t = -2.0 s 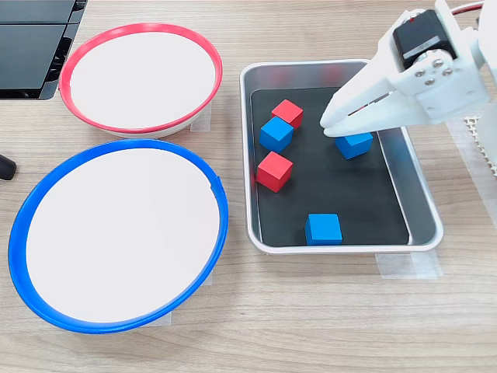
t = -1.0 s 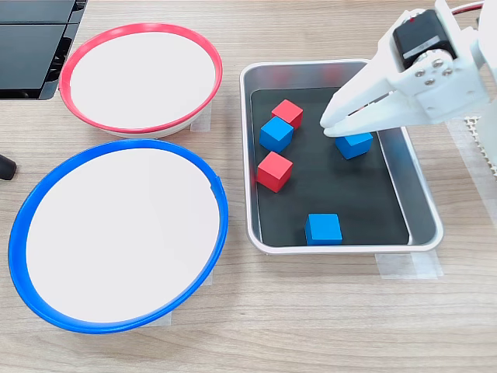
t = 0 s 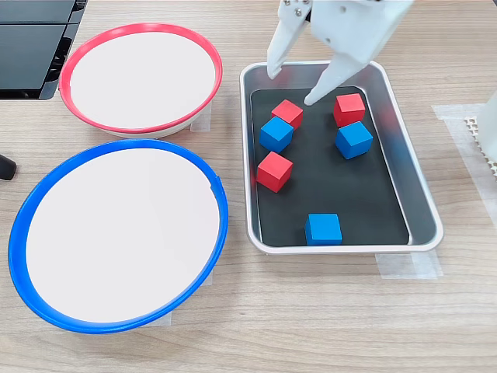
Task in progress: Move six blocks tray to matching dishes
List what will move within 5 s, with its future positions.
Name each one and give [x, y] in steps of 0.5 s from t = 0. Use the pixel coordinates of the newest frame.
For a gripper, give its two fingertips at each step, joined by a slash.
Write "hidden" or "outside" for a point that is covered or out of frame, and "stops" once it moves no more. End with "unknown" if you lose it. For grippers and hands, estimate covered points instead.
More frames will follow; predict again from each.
red block: [287, 115] [290, 87] [292, 59] [165, 62] [122, 87] stops
blue block: [276, 134] [276, 135] [276, 136] [276, 136] [276, 136] [281, 134] [295, 129] [310, 124] [218, 171] [131, 239] [111, 252]
gripper: [304, 102]/[278, 82] [297, 128]/[277, 115] [337, 85]/[324, 82] [176, 84]/[166, 76] [280, 81]/[273, 79] [332, 124]/[299, 112] [297, 127]/[266, 113] [289, 149]/[278, 145] [259, 136]/[242, 133] [156, 231]/[101, 228] [308, 144]/[300, 154]

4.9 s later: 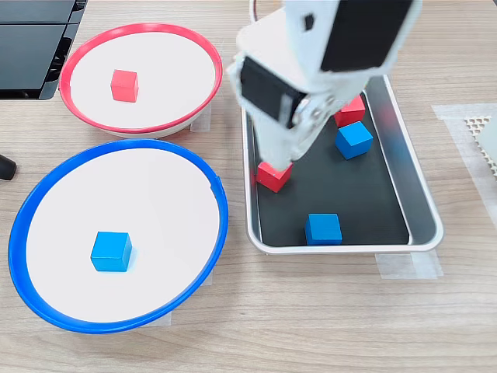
red block: [274, 172] [274, 172] [301, 161] [222, 84] [123, 104] [130, 100] stops
blue block: [111, 252] [111, 252] [111, 252] [111, 252] [111, 252] [111, 252] [111, 252] [111, 252] [111, 252] [108, 252] [95, 253]
blue block: [323, 230] [323, 230] [323, 230] [323, 230] [323, 230] [323, 230] [323, 230] [336, 228] [243, 163] [150, 189] [140, 238]
gripper: [289, 166]/[283, 170] [288, 157]/[271, 183] [300, 167]/[295, 176] [240, 98]/[226, 96] [175, 66]/[134, 42] [326, 156]/[319, 157] [340, 216]/[296, 212] [336, 237]/[321, 237] [297, 147]/[282, 146] [171, 191]/[119, 177] [349, 129]/[344, 129]

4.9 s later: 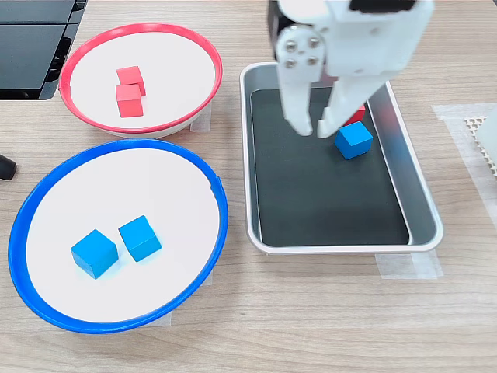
red block: [349, 110] [349, 110] [349, 110] [349, 110] [349, 110] [349, 110] [349, 110] [345, 111] [338, 105] [200, 24] [120, 62]
blue block: [140, 238] [140, 238] [140, 238] [140, 238] [139, 239] [134, 244] stops
blue block: [353, 140] [359, 137] [357, 143] [235, 145] [136, 155] [129, 197] [127, 214] stops
gripper: [306, 141]/[302, 141] [383, 118]/[352, 130] [362, 138]/[337, 150] [330, 137]/[319, 142] [152, 169]/[133, 166] [247, 156]/[239, 156] [375, 73]/[349, 74] [350, 103]/[324, 105] [346, 116]/[335, 118] [188, 17]/[175, 6] [199, 41]/[189, 33]

